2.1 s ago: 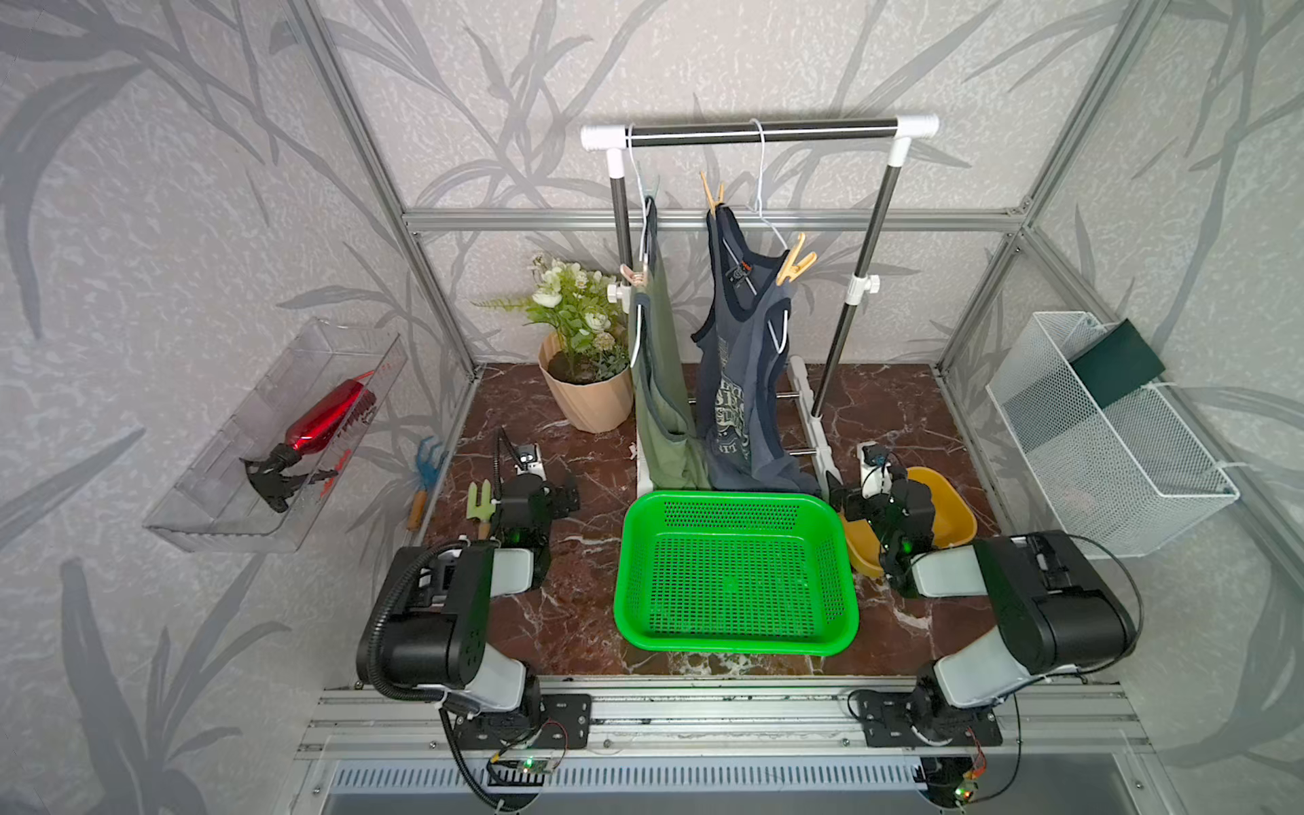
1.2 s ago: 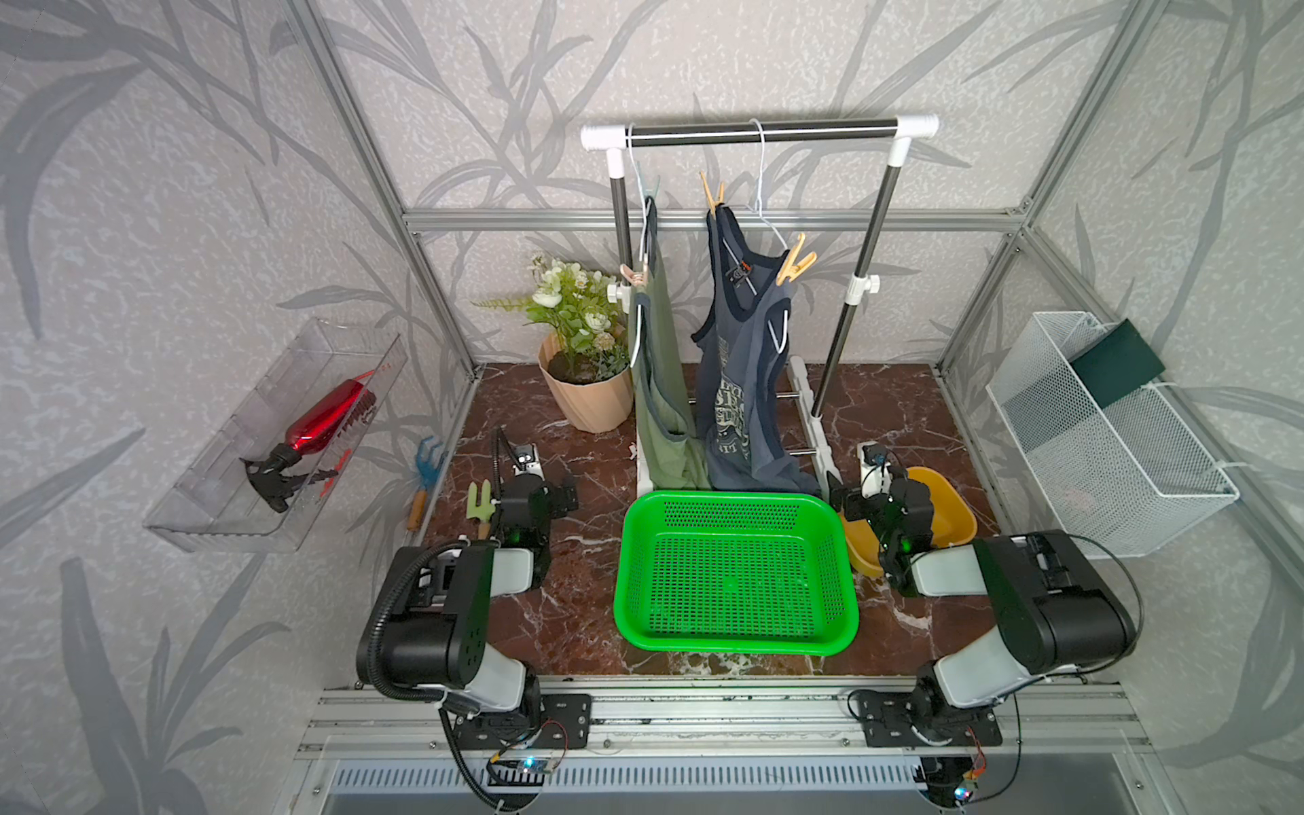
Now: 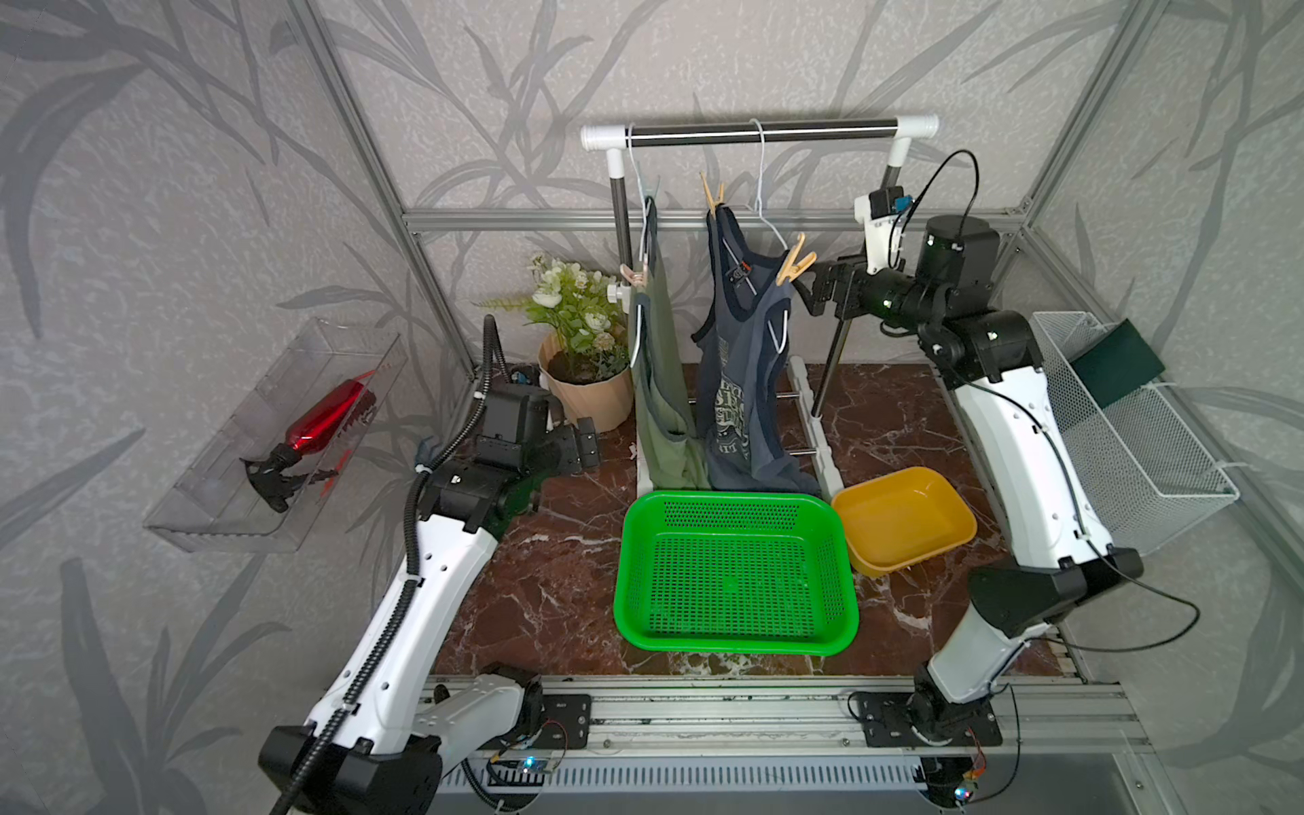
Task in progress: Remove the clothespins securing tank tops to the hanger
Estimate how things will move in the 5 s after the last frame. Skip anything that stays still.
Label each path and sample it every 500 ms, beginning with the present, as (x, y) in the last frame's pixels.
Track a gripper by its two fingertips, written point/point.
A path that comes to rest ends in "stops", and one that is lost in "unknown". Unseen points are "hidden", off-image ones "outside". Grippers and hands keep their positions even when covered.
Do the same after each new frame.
orange clothespin: (795, 263) (784, 265) (769, 267) (758, 267) (745, 269) (754, 267) (762, 262) (771, 258) (776, 257) stops
orange clothespin: (713, 192) (721, 192) (728, 192) (732, 191) (740, 188) (733, 189) (730, 189) (726, 188) stops
robot's left gripper: (534, 442)/(593, 432) (535, 463)/(594, 455) (535, 473)/(594, 465) (548, 477)/(607, 473) (550, 477)/(609, 475) (551, 477)/(610, 475) (558, 479)/(617, 478) (558, 479)/(618, 478) (553, 481)/(611, 479) stops
robot's right gripper: (789, 272)/(837, 263) (793, 221)/(840, 212) (770, 229)/(812, 219) (741, 242)/(782, 229) (731, 257)/(766, 244) (752, 251)/(799, 233) (789, 285)/(835, 264) (730, 305)/(777, 284) (720, 315)/(760, 296) (736, 332)/(773, 315) (766, 326)/(802, 310)

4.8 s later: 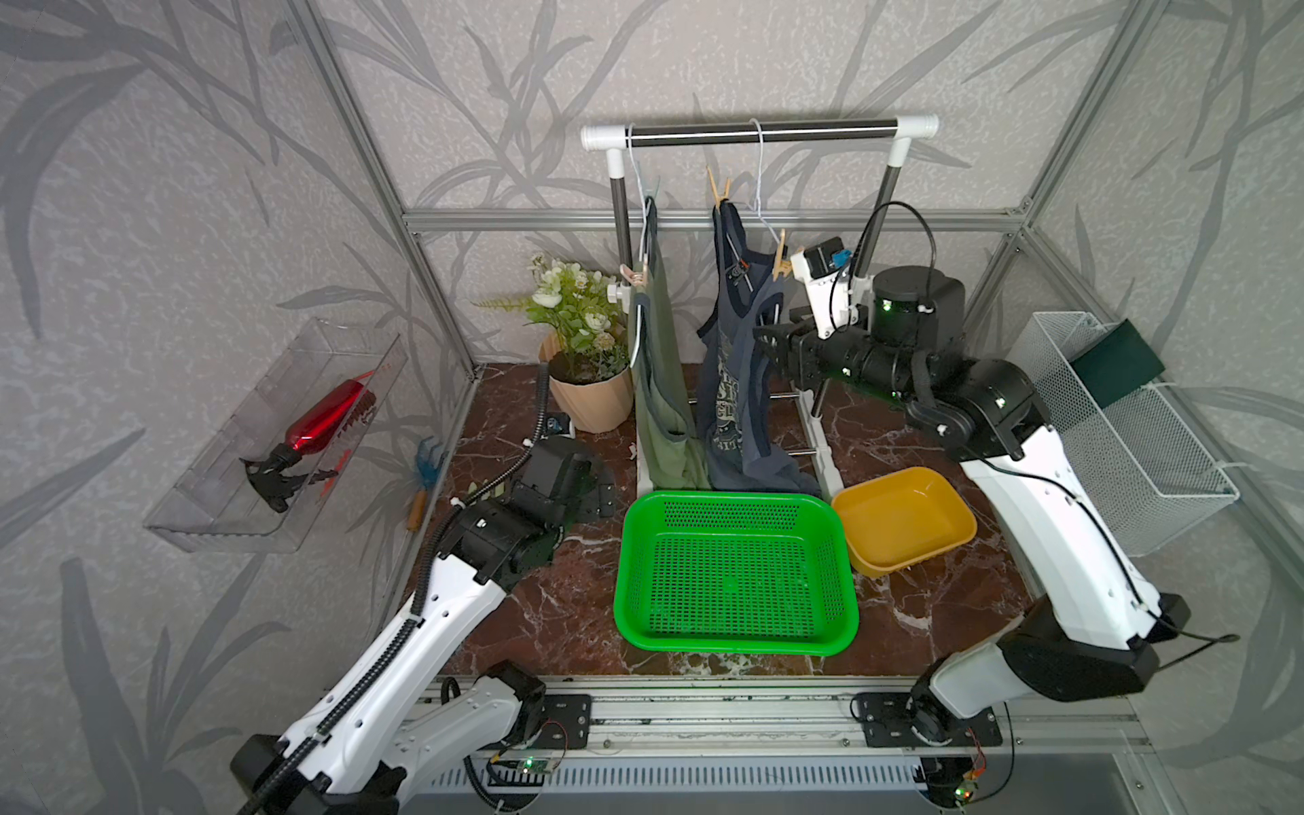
orange clothespin: (782, 259) (784, 257) (786, 258) (749, 260) (722, 258) (723, 257) (729, 267) (735, 268) (758, 297) (777, 348) (778, 398)
orange clothespin: (719, 187) (719, 187) (716, 187) (730, 189) (769, 194) (746, 183) (687, 98) (671, 88) (676, 108) (691, 147) (684, 211)
navy blue tank top: (744, 369) (744, 369) (744, 369) (736, 379) (740, 378) (738, 381) (727, 322) (708, 301) (716, 314) (722, 330) (723, 373)
white wire hanger: (754, 251) (754, 251) (754, 251) (738, 249) (733, 250) (727, 247) (713, 228) (711, 224) (727, 247) (739, 293) (737, 343)
robot's left gripper: (544, 480)/(605, 478) (546, 478)/(607, 476) (548, 477)/(608, 476) (551, 477)/(611, 477) (556, 476)/(615, 476) (556, 476)/(615, 477) (558, 478)/(617, 479) (565, 481)/(624, 482) (549, 489)/(610, 491) (538, 512)/(600, 514) (558, 501)/(610, 500)
robot's right gripper: (756, 332)/(791, 315) (808, 283)/(853, 271) (799, 186)/(823, 185) (752, 223)/(766, 229) (720, 236)/(734, 236) (713, 233)/(720, 234) (717, 230)/(718, 231) (716, 227)/(717, 227) (736, 255)/(737, 255) (753, 306)/(754, 306) (753, 365)/(754, 364)

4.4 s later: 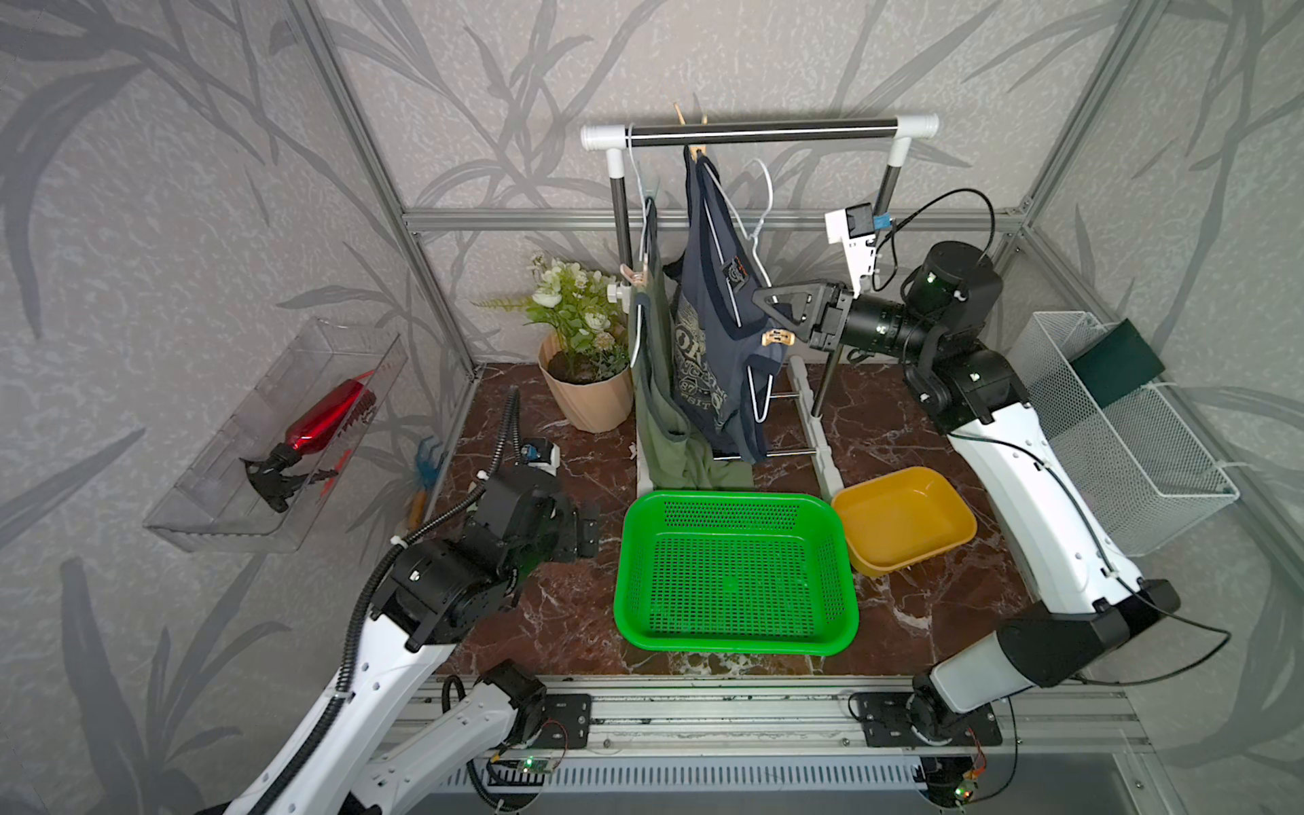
orange clothespin: (776, 338) (778, 388) (779, 439) (787, 487) (805, 525) (795, 547) (771, 558) (756, 564) (705, 592) (712, 590) (737, 579)
orange clothespin: (693, 134) (685, 199) (678, 263) (675, 319) (681, 355) (667, 382) hidden hidden (674, 385) (678, 377) (684, 367)
navy blue tank top: (721, 322) (723, 364) (724, 406) (728, 444) (739, 463) (737, 469) (728, 464) stops
white wire hanger: (740, 283) (737, 333) (735, 384) (738, 431) (751, 468) (742, 487) (723, 490) (713, 491) (693, 489) (694, 481) (702, 471)
robot's left gripper: (536, 508)/(598, 511) (554, 503)/(607, 502) (588, 484)/(639, 484) (614, 443)/(667, 446) (628, 402)/(688, 409) (646, 402)/(702, 401) (653, 418)/(698, 411) (658, 422)/(681, 416) (678, 419)/(681, 418) (691, 411)/(694, 410) (695, 397)/(698, 396)
robot's right gripper: (752, 296)/(753, 296) (753, 355)/(754, 354) (745, 414)/(746, 413) (758, 450)/(759, 448) (783, 492)/(784, 490) (758, 519)/(758, 516) (738, 524)/(738, 521) (725, 526)/(726, 523) (728, 531)/(731, 519) (742, 537)/(752, 512) (752, 603)/(763, 573)

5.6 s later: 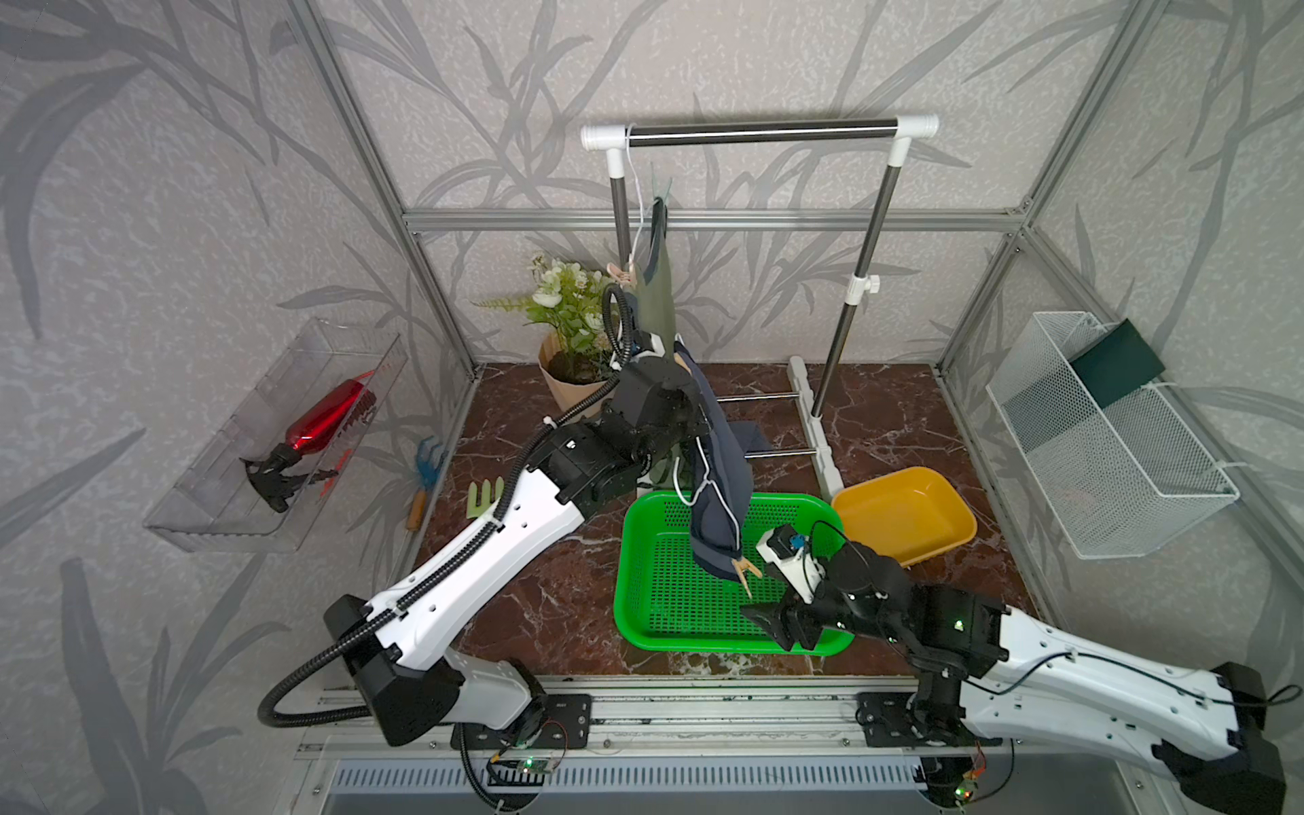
robot's right gripper: (742, 610)/(766, 571) (731, 587)/(758, 551) (734, 596)/(759, 559) (733, 596)/(758, 559) (743, 595)/(769, 558) (741, 595)/(767, 559) (740, 590)/(766, 554) (745, 588)/(772, 552) (759, 548)/(791, 519) (764, 535)/(784, 518) (740, 592)/(766, 550)

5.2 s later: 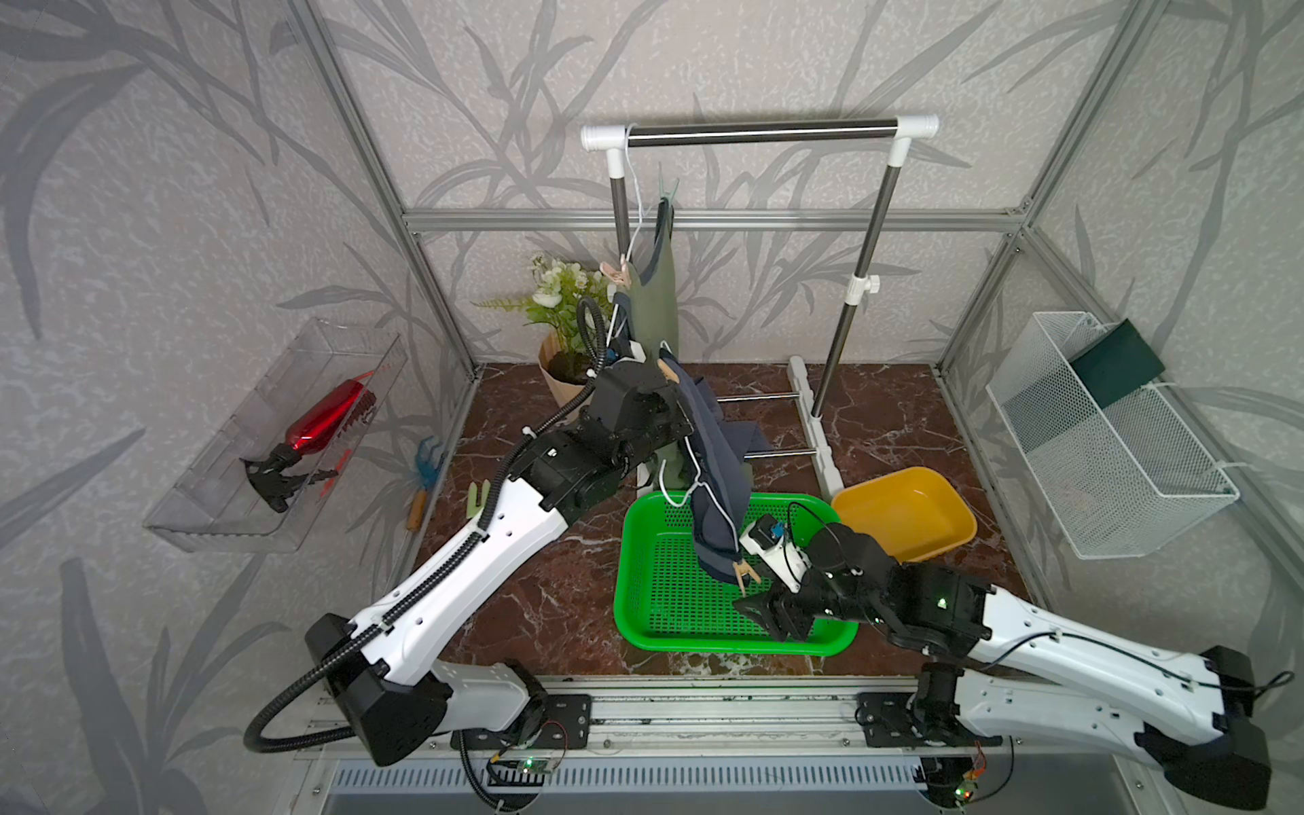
orange clothespin: (746, 575) (744, 573) (742, 570) (742, 574) (750, 570) (788, 563) hidden hidden hidden hidden hidden
orange clothespin: (666, 371) (666, 371) (666, 371) (666, 371) (666, 371) (666, 371) (671, 372) (676, 373) (687, 379) stops
white wire hanger: (699, 471) (699, 471) (699, 471) (699, 471) (699, 471) (699, 471) (701, 471) (704, 472) (711, 481) (723, 480) (727, 477)
robot's left gripper: (681, 400)/(683, 399) (682, 400)/(685, 399) (682, 400)/(684, 399) (682, 401)/(684, 400) (682, 400)/(684, 399) (681, 400)/(683, 399) (685, 402)/(687, 401) (689, 403)/(691, 402) (702, 411)/(704, 410) (711, 409)/(713, 408) (711, 404)/(713, 403)
robot's right gripper: (735, 603)/(757, 569) (742, 590)/(758, 569) (743, 581)/(751, 571) (745, 584)/(752, 575) (753, 581)/(760, 573) (783, 580)/(790, 572) (873, 513)/(883, 513) (860, 534)/(883, 535) (806, 504)/(844, 482) (719, 564)/(745, 520) (754, 549)/(771, 524)

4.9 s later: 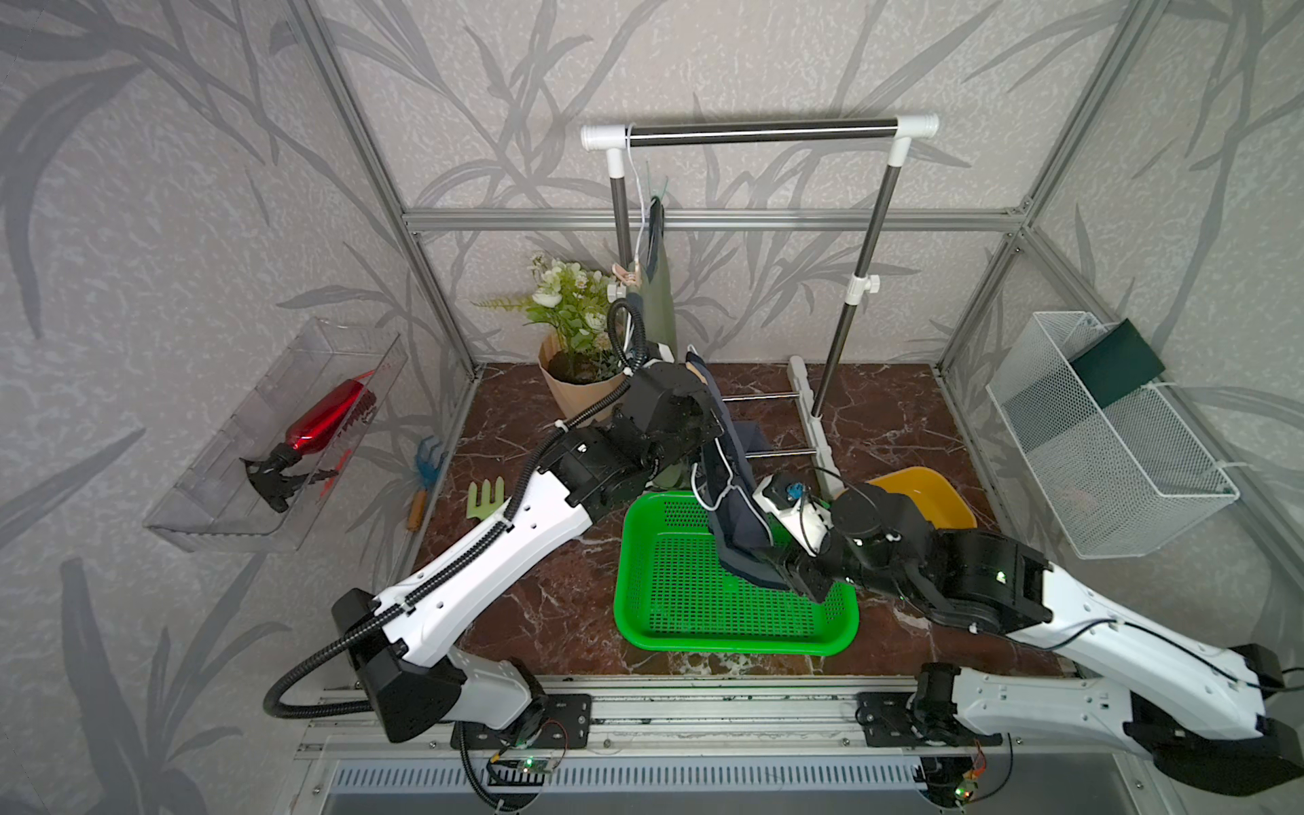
orange clothespin: (695, 373) (693, 373) (688, 379) (678, 379) hidden hidden hidden hidden hidden (687, 464) (677, 471)
navy blue tank top: (738, 485) (736, 485) (734, 488) (730, 488) (728, 486) (730, 489) (737, 492) (749, 500) (756, 506) stops
white wire hanger: (727, 477) (725, 477) (723, 482) (715, 484) (713, 484) (719, 487) (732, 488) (748, 497) (760, 509) (759, 520) (756, 526)
robot's left gripper: (711, 404)/(713, 403) (711, 405)/(713, 404) (703, 417)/(704, 416) (700, 423)/(702, 422) (695, 421)/(697, 420) (698, 413)/(700, 411) (696, 419)/(708, 411) (687, 433)/(721, 412) (665, 439)/(702, 422) (668, 442)/(708, 426) (661, 453)/(698, 439)
robot's right gripper: (753, 549)/(775, 517) (748, 548)/(750, 546) (751, 556)/(752, 554) (725, 564)/(751, 522) (700, 506)/(713, 487) (715, 485)/(717, 481) (734, 470)/(736, 467) (752, 488)/(754, 485) (768, 499)/(770, 496) (762, 518)/(763, 515) (753, 527)/(755, 523)

